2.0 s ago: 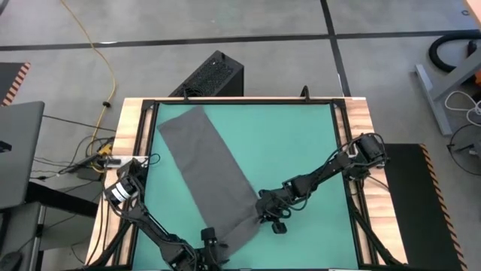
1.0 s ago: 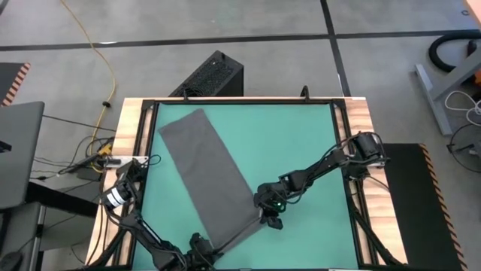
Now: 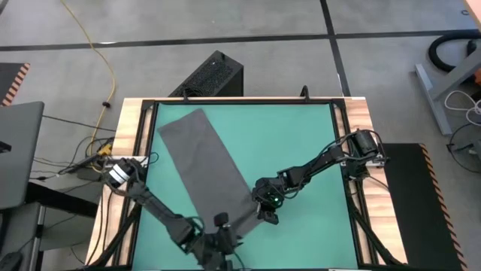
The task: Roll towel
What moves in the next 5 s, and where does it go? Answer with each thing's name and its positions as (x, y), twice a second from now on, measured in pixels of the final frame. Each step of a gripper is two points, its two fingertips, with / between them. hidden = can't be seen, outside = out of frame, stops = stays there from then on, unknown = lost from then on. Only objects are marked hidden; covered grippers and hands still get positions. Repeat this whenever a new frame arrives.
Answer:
robot's left gripper: (244, 240)/(244, 243) (236, 238)/(236, 238) (234, 237)/(234, 237) (232, 237)/(232, 237) (231, 239)/(231, 239) (230, 238)/(230, 238) (229, 233)/(230, 235) (237, 244)/(237, 254) (232, 243)/(231, 256) (229, 240)/(228, 251) (227, 251)/(227, 251)
robot's right gripper: (260, 215)/(260, 214) (260, 215)/(260, 214) (261, 216)/(261, 210) (271, 221)/(265, 211) (264, 227)/(259, 217) (263, 222)/(259, 213) (266, 221)/(266, 220) (264, 215)/(264, 214) stops

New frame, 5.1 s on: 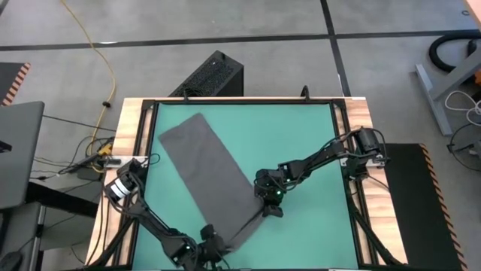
robot's left gripper: (227, 253)/(227, 253) (228, 251)/(228, 251) (223, 247)/(223, 247) (224, 246)/(224, 246) (224, 246)/(224, 246) (225, 246)/(225, 246) (225, 249)/(226, 250) (216, 246)/(219, 251) (247, 231)/(247, 233) (247, 232)/(247, 232) (244, 230)/(244, 230)
robot's right gripper: (265, 215)/(265, 214) (265, 218)/(265, 215) (273, 211)/(270, 202) (270, 226)/(265, 217) (264, 222)/(260, 213) (261, 214)/(259, 211) (270, 217)/(269, 217) (268, 215)/(267, 215) (267, 214)/(267, 213) (267, 214)/(267, 212) (267, 213)/(265, 207)

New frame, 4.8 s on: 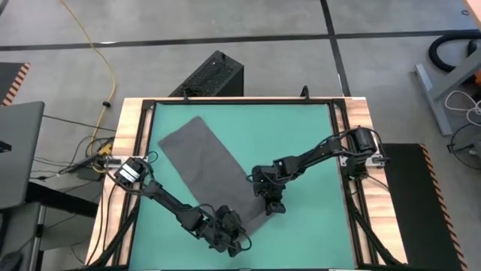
robot's left gripper: (246, 232)/(246, 232) (241, 230)/(241, 230) (240, 231)/(240, 231) (240, 231)/(240, 231) (240, 231)/(240, 231) (244, 239)/(244, 239) (242, 230)/(243, 232) (252, 232)/(253, 234) (256, 227)/(256, 227) (252, 225)/(252, 225) (247, 222)/(247, 222)
robot's right gripper: (267, 214)/(266, 211) (271, 210)/(267, 203) (272, 222)/(266, 214) (267, 215)/(262, 207) (267, 214)/(267, 213) (271, 216)/(271, 216) (269, 211)/(269, 210) (268, 209)/(268, 208) (268, 209)/(268, 208) (265, 209)/(265, 206) (269, 202)/(267, 195)

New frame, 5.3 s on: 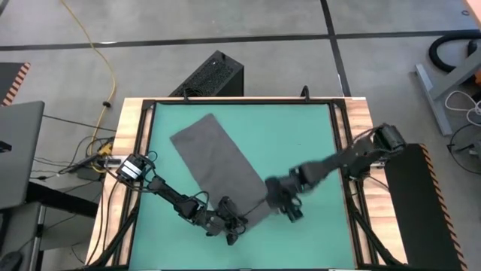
robot's left gripper: (247, 220)/(247, 220) (247, 220)/(247, 220) (249, 221)/(249, 221) (254, 235)/(254, 236) (254, 230)/(256, 240) (251, 231)/(254, 240) (250, 226)/(252, 232) (248, 227)/(248, 227) (247, 228)/(247, 228) (243, 232)/(243, 232) (242, 235)/(242, 235)
robot's right gripper: (275, 214)/(269, 205) (269, 212)/(265, 204) (275, 215)/(274, 213) (276, 213)/(275, 212) (275, 211)/(275, 210) (275, 208)/(275, 208) (275, 206)/(275, 205) (274, 202)/(273, 201) (266, 196)/(265, 194) (270, 198)/(267, 192) (269, 196)/(266, 189)

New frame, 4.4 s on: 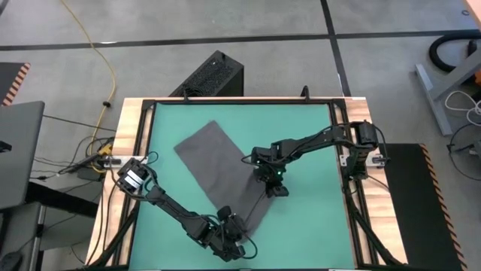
grey towel: (226, 178) (227, 180) (228, 182) (238, 184) (240, 184) stops
robot's left gripper: (243, 232)/(243, 232) (243, 234)/(243, 234) (244, 235)/(244, 235) (246, 242)/(246, 242) (246, 239)/(246, 239) (247, 239)/(247, 239) (248, 239)/(248, 239) (249, 239)/(249, 239) (250, 236)/(250, 237) (249, 225)/(249, 231) (254, 229)/(255, 235)
robot's right gripper: (269, 197)/(267, 192) (271, 194)/(268, 187) (271, 201)/(269, 196) (279, 210)/(278, 206) (272, 205)/(269, 201) (282, 228)/(273, 221) (283, 229)/(275, 220) (287, 223)/(280, 214) (285, 216)/(280, 208) (286, 215)/(285, 214) (284, 207)/(284, 206)

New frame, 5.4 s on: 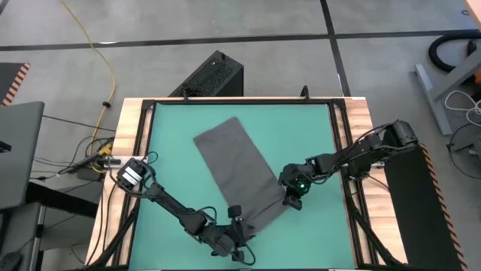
robot's left gripper: (257, 229)/(257, 235) (257, 228)/(257, 238) (251, 219)/(252, 232) (247, 218)/(249, 227) (249, 224)/(249, 225) (252, 231)/(252, 231) stops
robot's right gripper: (284, 203)/(284, 201) (282, 198)/(282, 197) (282, 198)/(282, 197) (283, 198)/(283, 197) (282, 201)/(283, 196) (290, 201)/(287, 194) (290, 212)/(285, 202) (286, 207)/(282, 198) (286, 204)/(283, 197) (292, 201)/(292, 200) (294, 207)/(291, 199)

